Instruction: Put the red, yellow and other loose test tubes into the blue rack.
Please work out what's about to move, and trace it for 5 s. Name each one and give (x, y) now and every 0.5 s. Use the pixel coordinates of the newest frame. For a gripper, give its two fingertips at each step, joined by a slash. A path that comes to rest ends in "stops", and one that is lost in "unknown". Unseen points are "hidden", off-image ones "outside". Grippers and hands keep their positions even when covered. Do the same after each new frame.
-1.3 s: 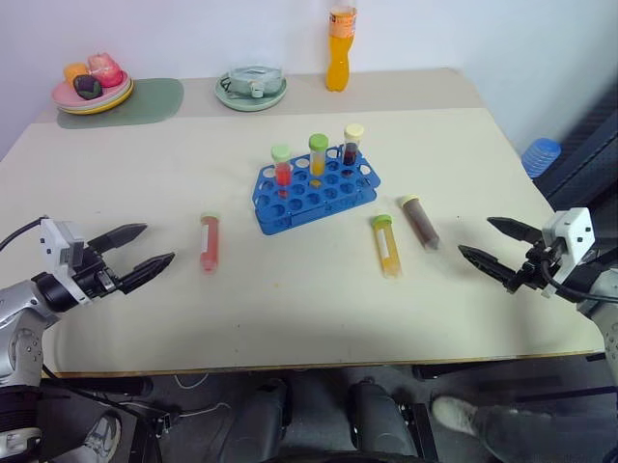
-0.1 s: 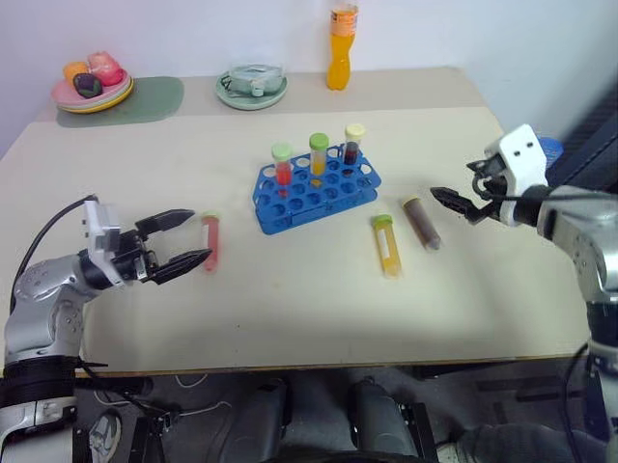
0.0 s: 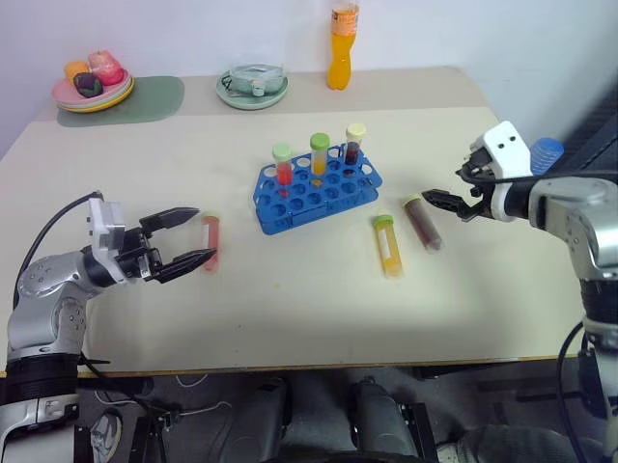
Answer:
brown test tube with cream cap: (422, 224) (423, 221) (423, 219) (424, 217) (362, 192) (339, 171) (343, 151) (351, 151) (362, 147) (366, 147) (358, 149)
yellow test tube with green cap: (387, 246) (384, 245) (380, 244) (378, 243) (360, 246) (348, 247) (340, 248) stops
red test tube with light green cap: (210, 243) (206, 244) (202, 245) (199, 246) (200, 246) (200, 246) (199, 246) (197, 247) stops
left gripper: (200, 210)/(217, 251) (210, 216)/(226, 258) (221, 222)/(235, 265) (228, 229)/(241, 273) (227, 222)/(242, 265) (229, 214)/(247, 254) (232, 205)/(256, 241) stops
right gripper: (422, 194)/(434, 193) (417, 200)/(429, 195) (412, 206)/(425, 198) (407, 211)/(421, 200) (347, 189)/(364, 175) (327, 164)/(347, 153) (334, 136)/(356, 134) (345, 135)/(367, 135) (357, 130)/(379, 132) (361, 129)/(383, 132) (352, 132)/(374, 134)

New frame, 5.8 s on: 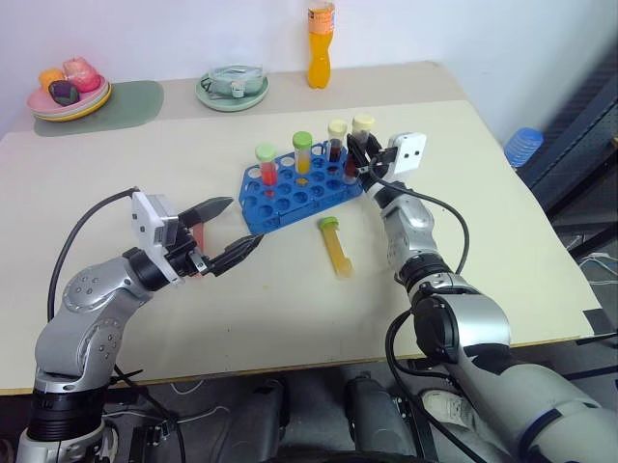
brown test tube with cream cap: (356, 150) (352, 170) (356, 171) (359, 171) (359, 171) (357, 171) (357, 171) hidden hidden (351, 171) (348, 171)
yellow test tube with green cap: (336, 248) (335, 248) (338, 248) (341, 248) (341, 248) (339, 248) (347, 243) (326, 206) (294, 162) (308, 166) (316, 166)
red test tube with light green cap: (196, 248) (194, 248) (197, 246) hidden (199, 246) (198, 246) (197, 246) (194, 246) (189, 246) (185, 247) (181, 249)
left gripper: (234, 199)/(265, 233) (231, 205)/(258, 239) (243, 203)/(267, 238) (255, 206)/(277, 242) (245, 223)/(265, 261) (228, 249)/(243, 288) (221, 262)/(232, 302) (216, 264)/(226, 304) (209, 263)/(220, 302) (206, 263)/(221, 300) (204, 261)/(222, 297)
right gripper: (347, 134)/(370, 133) (331, 150)/(367, 140) (338, 164)/(376, 140) (349, 184)/(381, 165) (335, 219)/(360, 209) (321, 240)/(347, 227) (330, 243)/(347, 229) (308, 201)/(328, 189) (273, 145)/(302, 137) (293, 149)/(316, 147) (301, 149)/(324, 147)

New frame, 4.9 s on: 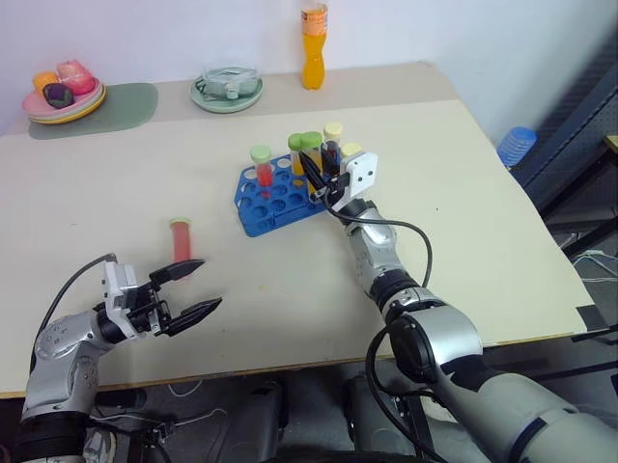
brown test tube with cream cap: (348, 171) hidden (350, 171) (354, 171) (356, 171) (358, 171) stops
yellow test tube with green cap: (314, 168) (323, 158) (285, 195) (358, 230) (395, 258) (398, 263) (408, 254) (407, 246) (406, 240) (359, 220) (316, 167)
red test tube with light green cap: (182, 249) (181, 249) (183, 248) (187, 247) (189, 246) (191, 245) (198, 242) (197, 242) (196, 242) (194, 242) (191, 244)
left gripper: (205, 261)/(222, 298) (203, 258)/(222, 295) (201, 256)/(223, 292) (213, 254)/(233, 291) (223, 254)/(241, 291) (227, 253)/(245, 290) (226, 252)/(244, 288) (225, 255)/(243, 291) (224, 258)/(242, 293) (220, 254)/(239, 289) (215, 238)/(237, 270)
right gripper: (299, 151)/(323, 150) (310, 139)/(332, 138) (266, 186)/(290, 176) (336, 229)/(352, 213) (372, 261)/(382, 240) (373, 269)/(384, 236) (381, 266)/(393, 232) (388, 253)/(398, 230) (393, 243)/(403, 229) (344, 222)/(360, 207) (302, 163)/(325, 155)

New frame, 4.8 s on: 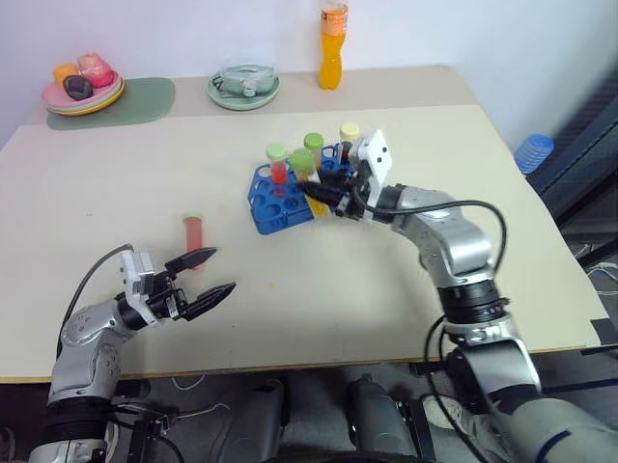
brown test tube with cream cap: (362, 172) hidden hidden (348, 171) (349, 171) (353, 171) stops
yellow test tube with green cap: (311, 183) (323, 143) (318, 155) (314, 167) (315, 173) (318, 177) (321, 181) stops
red test tube with light green cap: (194, 242) (186, 246) (184, 247) (181, 249) (183, 248) (186, 247) (189, 245) (189, 245) (189, 245) (184, 246) (173, 249)
left gripper: (217, 249)/(236, 284) (211, 222)/(239, 251) (219, 210)/(248, 238) (226, 197)/(256, 225) (219, 195)/(241, 218) (202, 197)/(211, 213) (185, 199)/(180, 207) (193, 205)/(174, 215) (204, 221)/(173, 232) (199, 233)/(171, 241) (188, 238)/(166, 243)
right gripper: (296, 184)/(318, 171) (311, 131)/(335, 130) (306, 145)/(329, 143) (301, 159)/(324, 157) (310, 176)/(330, 164) (324, 197)/(342, 170) (338, 218)/(353, 175) stops

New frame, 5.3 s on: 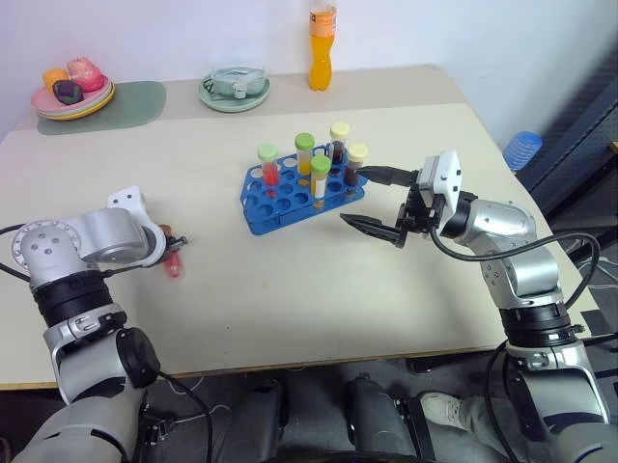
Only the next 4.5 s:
brown test tube with cream cap: (353, 171) (361, 172) stops
yellow test tube with green cap: (319, 182) (326, 183) stops
red test tube with light green cap: (169, 252) (201, 182) (247, 142) (300, 176) (299, 179) (295, 179) (302, 180) (303, 184) (296, 193) (293, 195)
left gripper: (184, 241)/(162, 246) (201, 176)/(207, 180) (236, 139)/(262, 144) (292, 172)/(312, 180) (292, 175)/(311, 184) (288, 173)/(307, 182) (294, 175)/(313, 184) (294, 180)/(315, 188) (288, 185)/(311, 196) (283, 185)/(300, 197)
right gripper: (340, 215)/(355, 171) (346, 221)/(364, 181) (356, 228)/(376, 191) (370, 233)/(393, 200) (376, 235)/(401, 203) (377, 235)/(401, 202) (378, 234)/(403, 201) (379, 232)/(405, 200) (378, 233)/(403, 200) (374, 233)/(398, 203)

